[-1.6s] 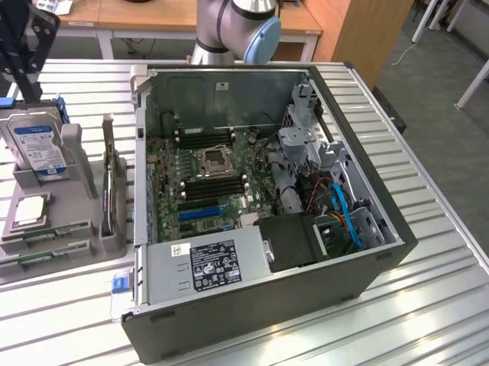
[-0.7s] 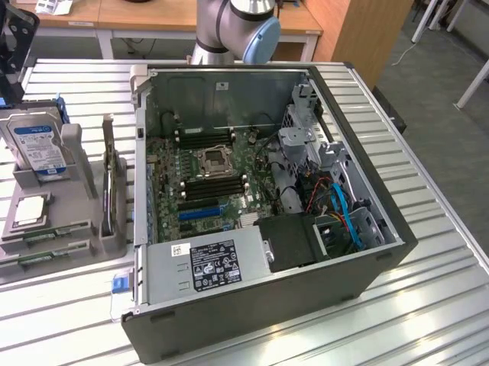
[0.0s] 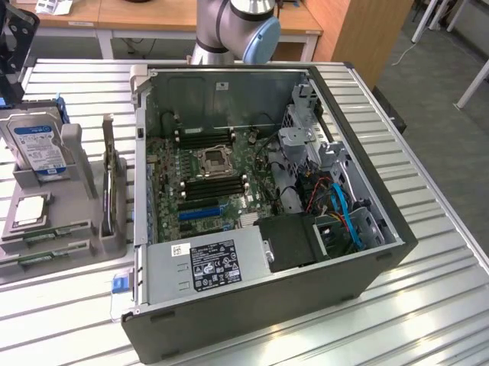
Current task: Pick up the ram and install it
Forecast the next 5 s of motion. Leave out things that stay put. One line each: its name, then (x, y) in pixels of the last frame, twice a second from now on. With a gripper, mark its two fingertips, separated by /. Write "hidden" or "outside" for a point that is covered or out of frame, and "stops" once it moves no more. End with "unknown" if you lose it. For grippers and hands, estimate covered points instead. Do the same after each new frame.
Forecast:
black two-finger gripper: (18, 95)/(14, 104) (18, 95)/(14, 104) (17, 98)/(13, 107) (15, 104)/(10, 114) (12, 105)/(8, 114) (10, 106)/(6, 115) stops

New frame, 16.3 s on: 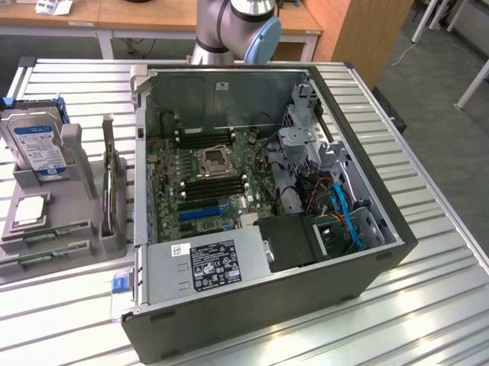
black two-finger gripper: (1, 109)/(0, 122) (1, 109)/(0, 123) (1, 109)/(0, 123) (2, 109)/(0, 124) (2, 109)/(0, 124) (4, 114)/(1, 129) (8, 123)/(2, 138) (11, 129)/(4, 144) (13, 135)/(7, 150) (15, 141)/(9, 156) (17, 146)/(11, 161)

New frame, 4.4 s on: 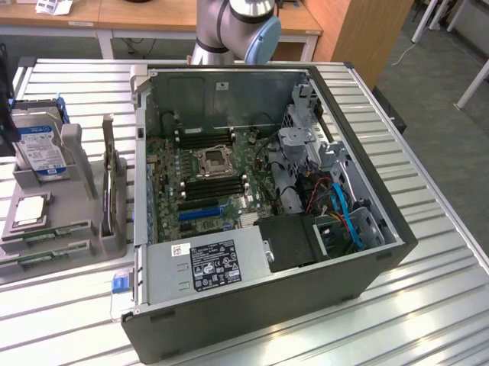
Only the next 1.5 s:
black two-finger gripper: (15, 140)/(8, 155) (17, 145)/(11, 160) (19, 150)/(13, 165) (21, 156)/(15, 171)

